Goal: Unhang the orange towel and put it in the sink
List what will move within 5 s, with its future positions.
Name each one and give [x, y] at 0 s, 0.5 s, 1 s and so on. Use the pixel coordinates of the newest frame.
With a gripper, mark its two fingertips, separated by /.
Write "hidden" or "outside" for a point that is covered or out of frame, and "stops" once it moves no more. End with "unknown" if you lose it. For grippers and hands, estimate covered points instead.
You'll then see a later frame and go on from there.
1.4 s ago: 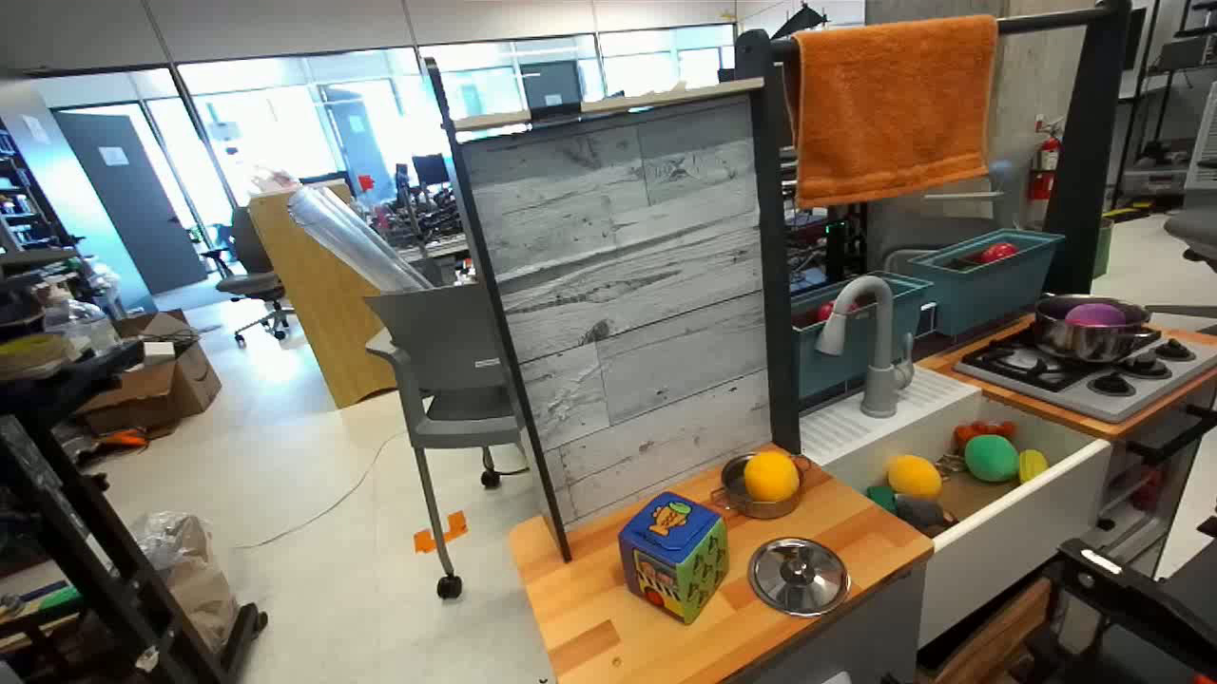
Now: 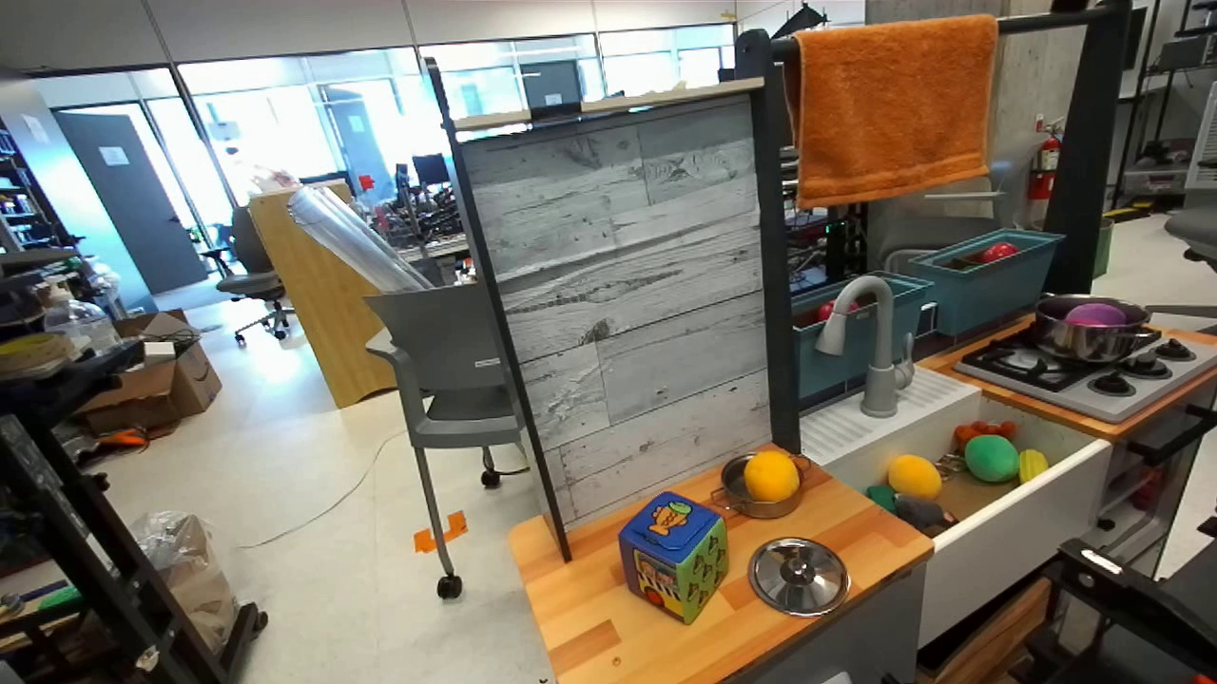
orange towel: [892, 110] [892, 110] [892, 110] [891, 110] [891, 110] [890, 110] [896, 107] [925, 97] [1099, 365] [1106, 302] [977, 152]
black robot gripper: outside [896, 101]/[966, 80] [877, 91]/[947, 69] [846, 94]/[909, 73] [814, 108]/[865, 91] [789, 129]/[821, 118] [810, 147]/[820, 144] [927, 181]/[936, 177] [1122, 241]/[1135, 239] [1175, 209]/[1189, 207] outside

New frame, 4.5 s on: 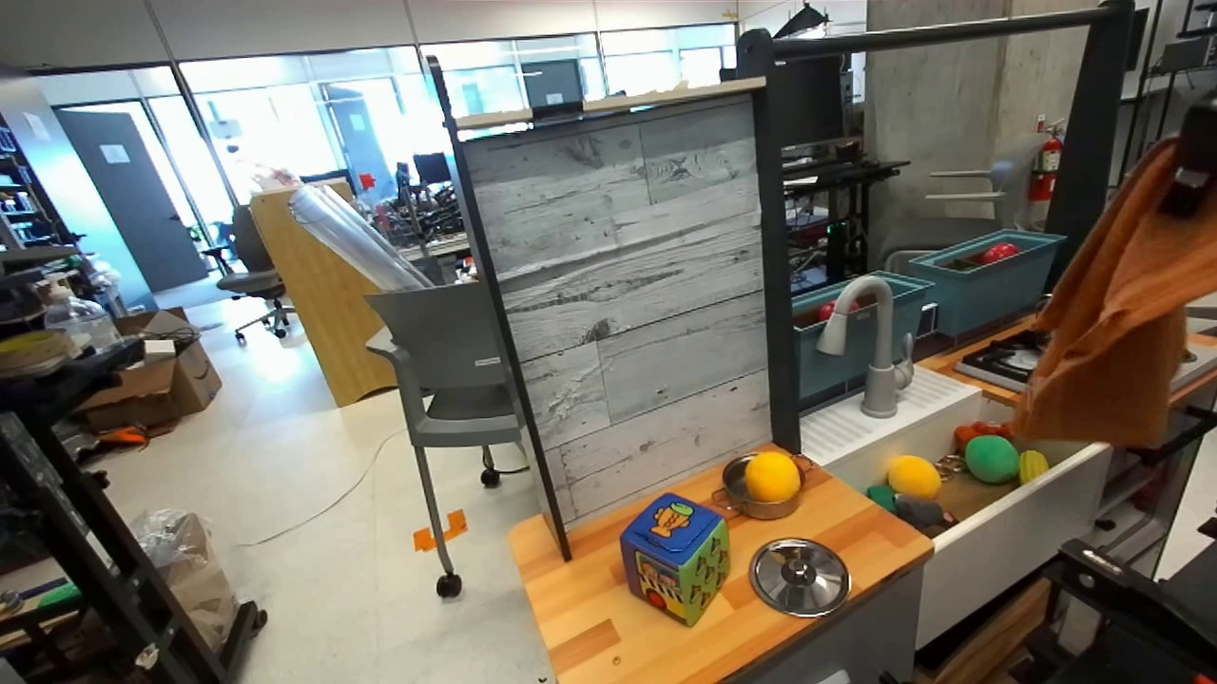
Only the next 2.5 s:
orange towel: [1114, 312] [986, 162] [952, 176] [947, 201] [948, 337] [939, 460]
black robot gripper: [1175, 209]/[1189, 207] outside outside [952, 67]/[966, 64] [971, 64]/[1009, 66] [979, 51]/[1040, 59]

